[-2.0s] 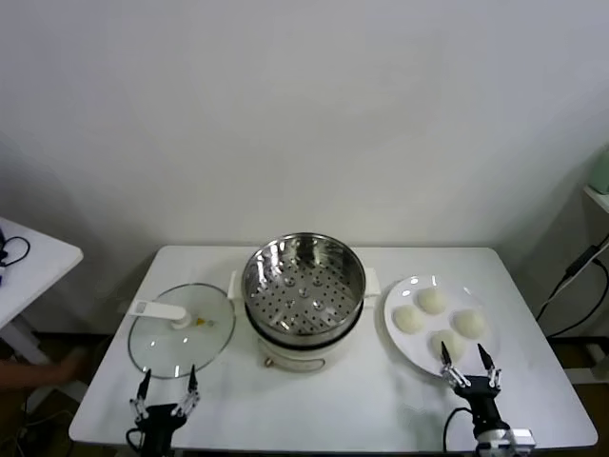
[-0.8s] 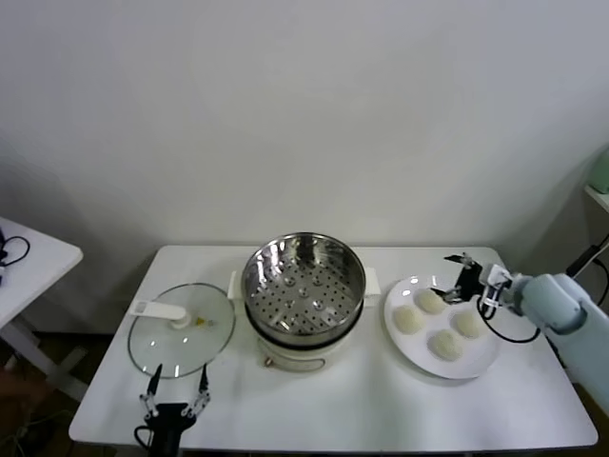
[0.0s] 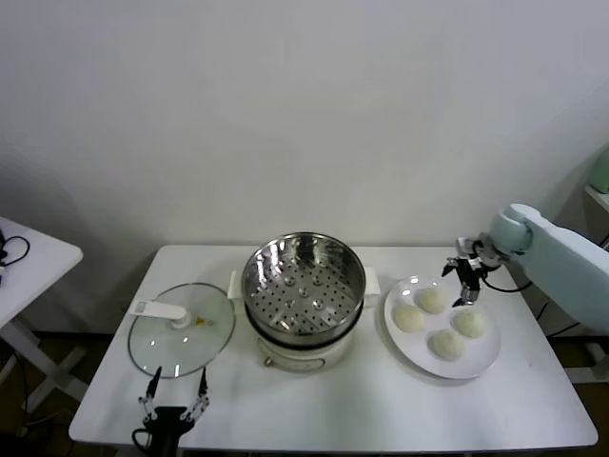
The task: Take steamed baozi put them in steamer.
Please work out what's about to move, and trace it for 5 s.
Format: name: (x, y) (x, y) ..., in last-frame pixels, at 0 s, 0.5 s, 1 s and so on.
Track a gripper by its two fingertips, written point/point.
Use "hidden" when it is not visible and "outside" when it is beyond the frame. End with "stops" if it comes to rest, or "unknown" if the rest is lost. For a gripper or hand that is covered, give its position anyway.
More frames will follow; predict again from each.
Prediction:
white baozi: (432, 300) (431, 300) (430, 300) (428, 297) (426, 266) (386, 233) (336, 237) (311, 257) (304, 266) stops
robot's left gripper: (161, 366)/(204, 366) (160, 369)/(203, 370) (160, 373)/(203, 375) (161, 374)/(204, 377) (156, 376)/(199, 379) (157, 377)/(200, 380) (155, 376)/(199, 380) (154, 377)/(198, 381) stops
robot's right gripper: (444, 280)/(454, 310) (437, 283)/(448, 311) (430, 286)/(440, 314) (430, 289)/(437, 310) (425, 251)/(434, 271) (365, 213)/(384, 232) (313, 234)/(338, 242) (294, 262)/(319, 265) (291, 264)/(316, 267) (288, 259)/(322, 264) (352, 226)/(382, 246)

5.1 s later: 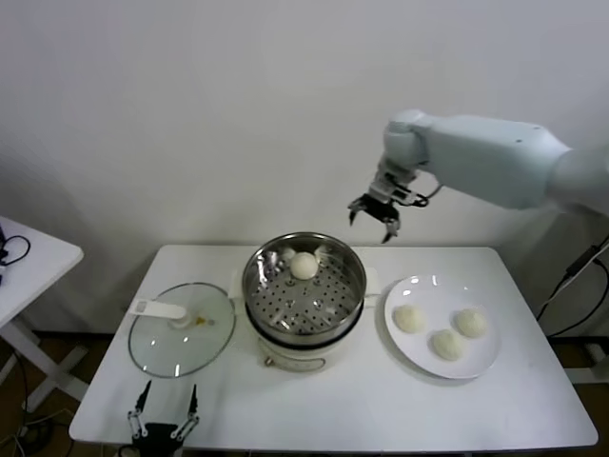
white baozi: (408, 319) (408, 319) (408, 319) (408, 319) (408, 310) (401, 277) (357, 241) (302, 263) (284, 281) (280, 288) (279, 290)
robot's right gripper: (370, 230)/(399, 253) (421, 278)/(435, 310) (419, 299)/(424, 330) (411, 305)/(414, 335) (411, 305)/(413, 326) (405, 256)/(410, 278) (346, 229)/(352, 255) (295, 256)/(300, 282) (283, 273)/(287, 298) (278, 274)/(282, 304) (301, 254)/(308, 288)

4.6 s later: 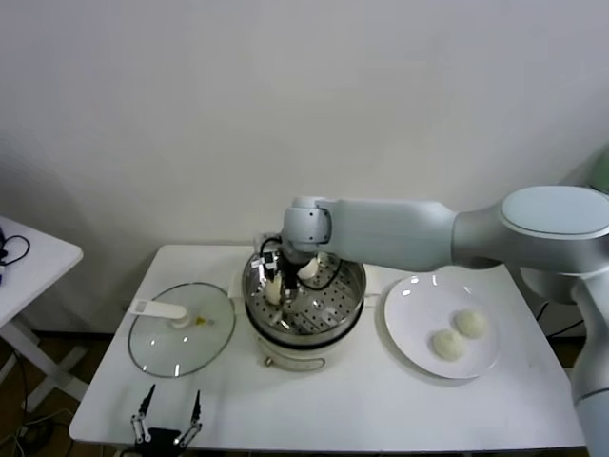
white baozi: (447, 345) (447, 345) (447, 345) (447, 345) (447, 345) (447, 344) (441, 328) (414, 281) (357, 272) (316, 300) (304, 314)
robot's right gripper: (276, 272)/(281, 306) (317, 249)/(325, 283) (413, 267)/(426, 301) (444, 306)/(459, 339) (445, 324)/(459, 357) (443, 330)/(455, 360) (440, 324)/(450, 348) (407, 262)/(425, 284) (335, 262)/(362, 278) (297, 299)/(326, 305) (288, 317)/(317, 322)

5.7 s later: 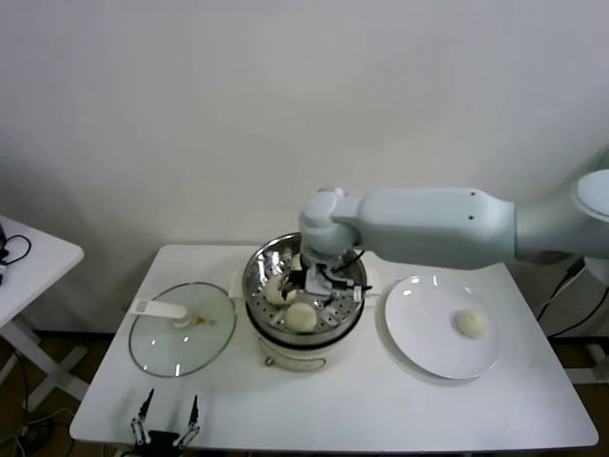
white baozi: (470, 323) (470, 323) (470, 323) (470, 323) (470, 323) (469, 322) (467, 311) (447, 273) (396, 257) (343, 270) (338, 282)
robot's right gripper: (288, 297)/(327, 305) (379, 259)/(411, 282) (456, 274)/(478, 305) (470, 297)/(487, 327) (466, 304)/(479, 333) (467, 310)/(477, 334) (467, 302)/(476, 322) (443, 264)/(453, 285) (393, 246)/(403, 268) (341, 259)/(349, 280) (332, 276)/(340, 297)

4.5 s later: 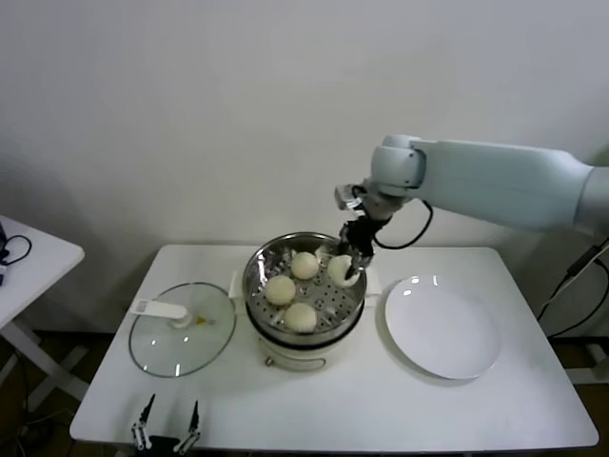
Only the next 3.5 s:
white baozi: (343, 270) (338, 282) (335, 288) stops
robot's left gripper: (155, 393)/(197, 399) (153, 392)/(195, 398) (153, 391)/(195, 396) (154, 389)/(196, 395) (154, 382)/(196, 386) (153, 375)/(195, 379) (153, 372)/(196, 375) (151, 371)/(195, 373)
robot's right gripper: (341, 259)/(349, 280) (332, 276)/(340, 297) (329, 271)/(340, 300) (338, 235)/(345, 268) (343, 188)/(328, 221) (393, 190)/(362, 214) (435, 271)/(397, 284) (446, 351)/(406, 357)

